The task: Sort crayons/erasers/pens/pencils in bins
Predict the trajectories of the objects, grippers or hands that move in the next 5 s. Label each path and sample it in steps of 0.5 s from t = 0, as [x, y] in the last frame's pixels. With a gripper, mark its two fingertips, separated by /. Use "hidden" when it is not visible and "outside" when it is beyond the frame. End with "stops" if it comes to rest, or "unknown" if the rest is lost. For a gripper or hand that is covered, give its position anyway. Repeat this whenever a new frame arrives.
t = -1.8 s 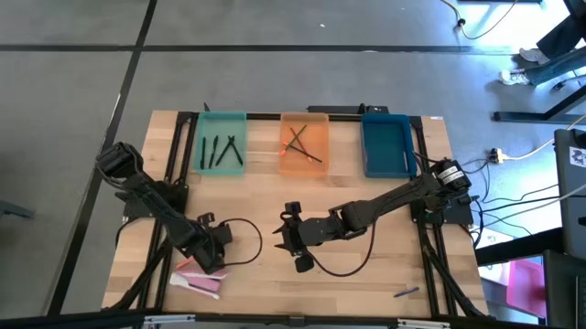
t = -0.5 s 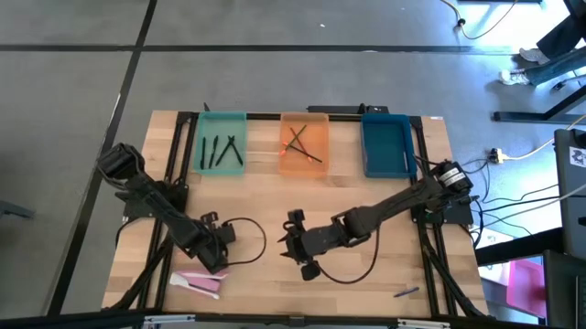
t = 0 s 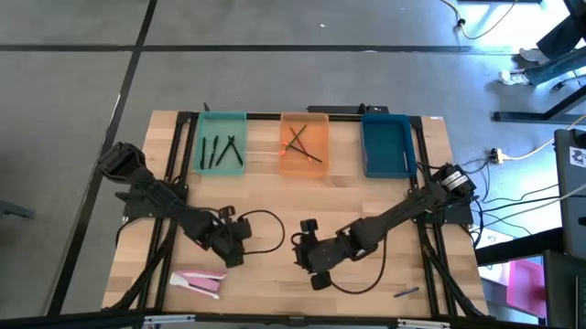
robot's left gripper: [244, 238]/[244, 238] [267, 225]/[267, 225] [303, 172]/[303, 172] [316, 133]/[316, 133] [316, 133]/[316, 133] [312, 133]/[313, 133] [310, 137]/[311, 137] [309, 134]/[311, 137] [307, 144]/[309, 148] [296, 195]/[295, 201] [287, 228]/[287, 234]
robot's right gripper: [295, 263]/[292, 252] [307, 266]/[307, 254] [311, 265]/[311, 253] [308, 257]/[309, 245] [308, 231]/[312, 221] [313, 211]/[319, 201] [314, 210]/[319, 201] [314, 210]/[319, 201] [351, 226]/[356, 215] [378, 281]/[378, 269] [405, 300]/[405, 288]

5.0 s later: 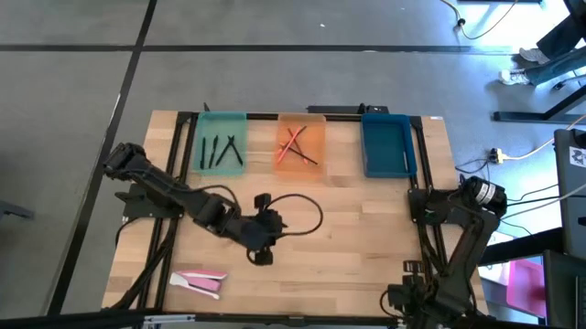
robot's right gripper: [405, 300]/[405, 288] [407, 298]/[405, 287] [407, 298]/[404, 287] [406, 296]/[404, 287] [403, 290]/[402, 288] [401, 288]/[400, 286] [397, 286]/[396, 284] [381, 277]/[381, 274] [364, 261]/[364, 259] [337, 248]/[337, 246] [302, 233]/[302, 230]

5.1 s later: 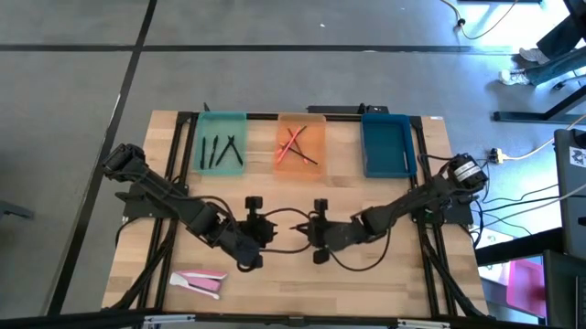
blue-purple crayon: [301, 228] [298, 222] [295, 216] [291, 210] [292, 210] [292, 209] [292, 209] [292, 208] hidden hidden [291, 126]
robot's left gripper: [277, 226]/[277, 232] [280, 217]/[280, 223] [284, 211]/[283, 216] [282, 208]/[282, 214] [284, 207]/[284, 212] [285, 206]/[285, 212] [285, 210]/[285, 211] [284, 210]/[284, 211] [269, 188]/[269, 189] [251, 148]/[251, 148] [288, 124]/[288, 124]
robot's right gripper: [298, 229]/[298, 226] [289, 215]/[289, 213] [288, 210]/[288, 208] [288, 212]/[288, 209] [287, 212]/[287, 209] [287, 212]/[287, 209] [287, 212]/[287, 209] [287, 212]/[287, 208] [291, 205]/[293, 193] [293, 203]/[295, 191] [317, 190]/[321, 178]

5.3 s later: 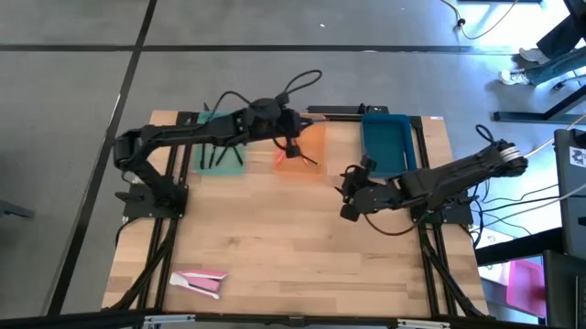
blue-purple crayon: [317, 121] [343, 134] [348, 154] [348, 154] [349, 156] [349, 157] [349, 157] [349, 157] [348, 157] [353, 154] [367, 144]
robot's left gripper: [310, 123]/[310, 123] [337, 135]/[337, 135] [341, 154]/[341, 154] [342, 156]/[342, 156] [342, 155]/[342, 156] [342, 158]/[342, 158] [342, 158]/[342, 158] [342, 158]/[342, 158] [342, 156]/[342, 160] [339, 152]/[340, 158] [331, 151]/[332, 157]
robot's right gripper: [334, 188]/[339, 176] [356, 181]/[360, 169] [354, 166]/[357, 154] [353, 161]/[356, 150] [354, 159]/[356, 152] [355, 158]/[356, 151] [355, 157]/[356, 152] [355, 157]/[356, 154] [355, 158]/[355, 155] [358, 158]/[358, 156] [372, 150]/[374, 148]

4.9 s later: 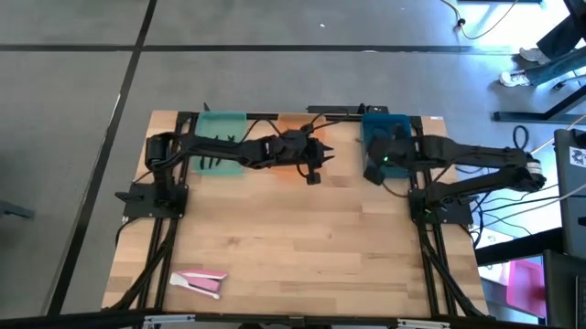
robot's left gripper: [333, 151]/[334, 157] [316, 150]/[317, 156] [300, 156]/[300, 163] [296, 162]/[295, 168] [296, 162]/[295, 168] [291, 164]/[290, 171] [275, 164]/[275, 166] [245, 164]/[245, 164] [234, 171]/[234, 171] [227, 173]/[227, 173] [228, 177]/[228, 177]
robot's right gripper: [369, 152]/[370, 150] [379, 145]/[381, 144] [379, 151]/[381, 150] [380, 155]/[382, 154] [375, 158]/[377, 157] [373, 159]/[378, 157] [388, 157]/[389, 157] [370, 155]/[371, 154] [352, 176]/[352, 176] [366, 182]/[366, 182] [375, 182]/[375, 182]

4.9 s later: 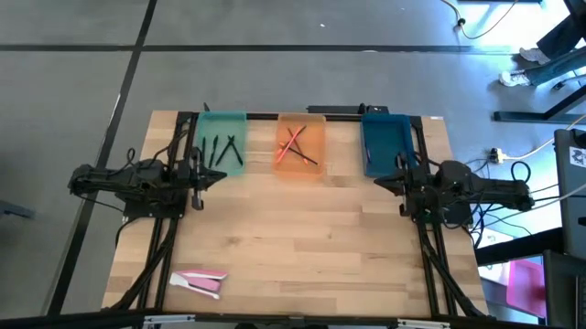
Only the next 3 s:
robot's right gripper: [373, 182]/[373, 182] [375, 185]/[375, 185] [370, 196]/[370, 196] [367, 190]/[367, 189] [366, 185]/[366, 185] stops

